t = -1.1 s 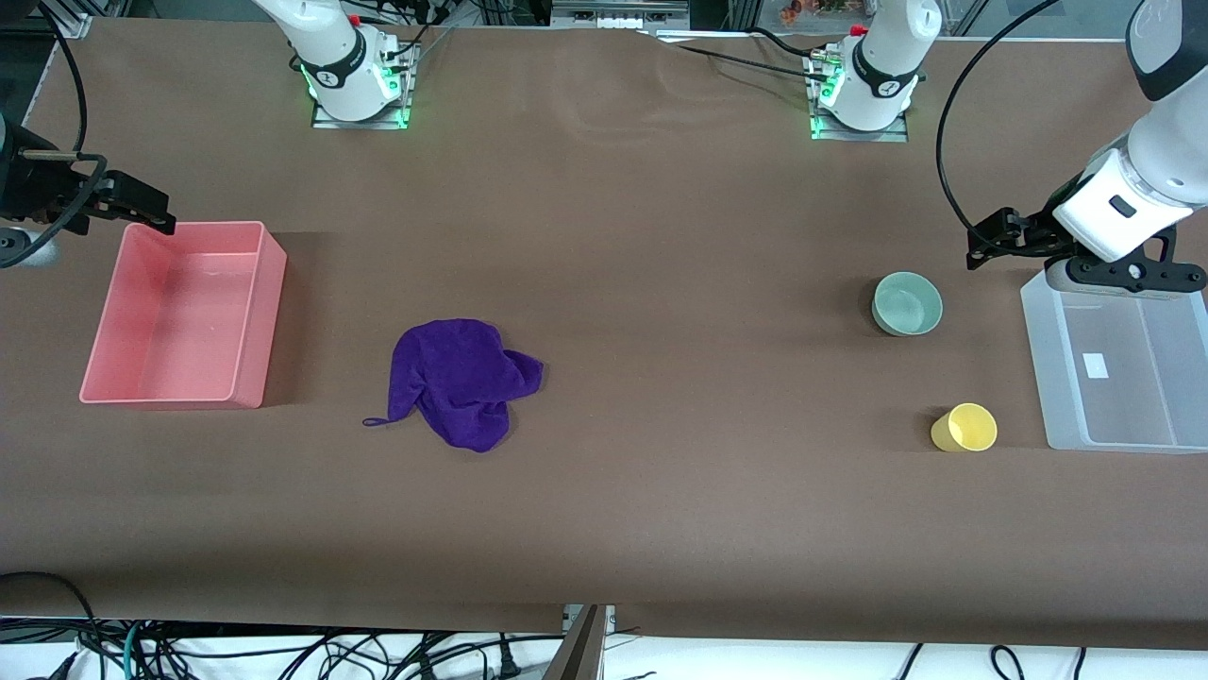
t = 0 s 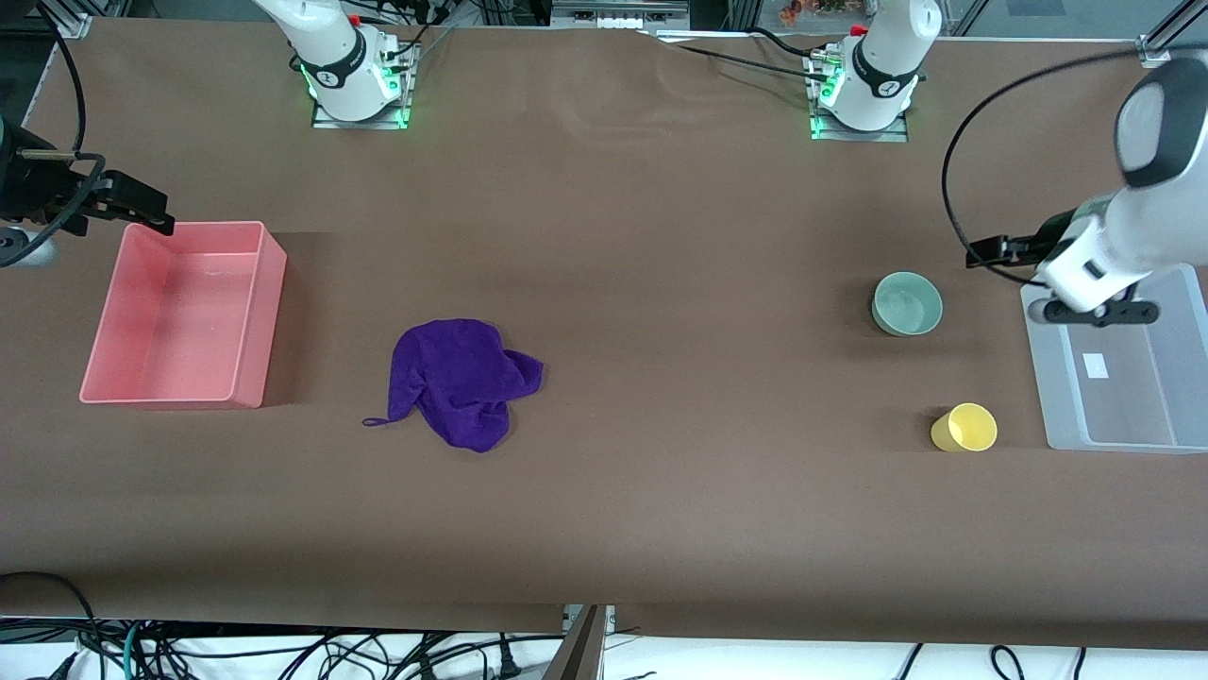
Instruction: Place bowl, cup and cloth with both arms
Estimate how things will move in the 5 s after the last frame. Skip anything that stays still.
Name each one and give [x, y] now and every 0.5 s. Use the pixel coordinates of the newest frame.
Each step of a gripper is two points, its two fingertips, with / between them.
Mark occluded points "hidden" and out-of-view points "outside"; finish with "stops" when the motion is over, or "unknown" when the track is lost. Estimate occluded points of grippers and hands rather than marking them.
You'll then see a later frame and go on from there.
green bowl: [906, 304] [906, 304] [906, 304] [906, 304] [944, 291] [1066, 296] [1114, 315] [1099, 334] [1099, 334] [1099, 334] hidden
purple cloth: [460, 383] [460, 383] [460, 383] [460, 383] [460, 383] [461, 384] [438, 382] [285, 359] [153, 311] [168, 318] [191, 320]
robot's left gripper: [971, 260]/[1033, 261] [928, 307]/[982, 310] [914, 306]/[959, 311] [926, 310]/[936, 311] [961, 297]/[963, 297] [1116, 310]/[1118, 310] [1138, 330]/[1139, 331] [1131, 341]/[1152, 350] [1125, 345]/[1178, 379] [986, 397]/[1035, 420] [968, 420]/[987, 428]
robot's right gripper: [88, 228]/[167, 227] [125, 259]/[200, 258] [248, 333]/[309, 327] [361, 368]/[412, 357] [409, 371]/[454, 359] [429, 368]/[440, 365] [423, 369]/[425, 369] [250, 320]/[252, 320] [86, 272]/[88, 271] [120, 285]/[124, 283] [75, 303]/[120, 286]

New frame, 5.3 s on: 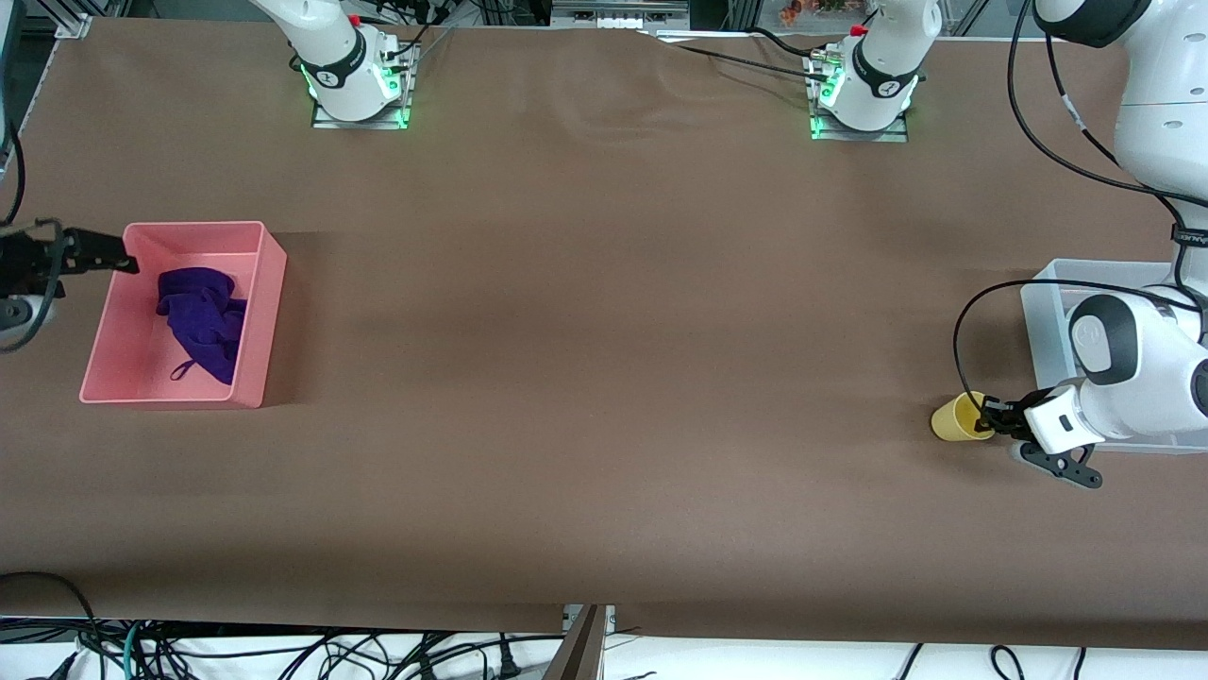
yellow cup: [963, 417] [1038, 349] [1100, 324] stops
robot's left gripper: [978, 424]/[981, 426] [1052, 360]/[1054, 360] [1158, 321]/[1160, 322] [1128, 330]/[1132, 332] [1135, 319]/[1176, 345] [1056, 293]/[1114, 321] [1018, 268]/[1083, 296] [1005, 248]/[1072, 270] [994, 240]/[1064, 254] [974, 230]/[1044, 241] [981, 237]/[1052, 247]
robot's right gripper: [64, 288]/[133, 266] [25, 265]/[110, 240] [70, 228]/[150, 219] stops

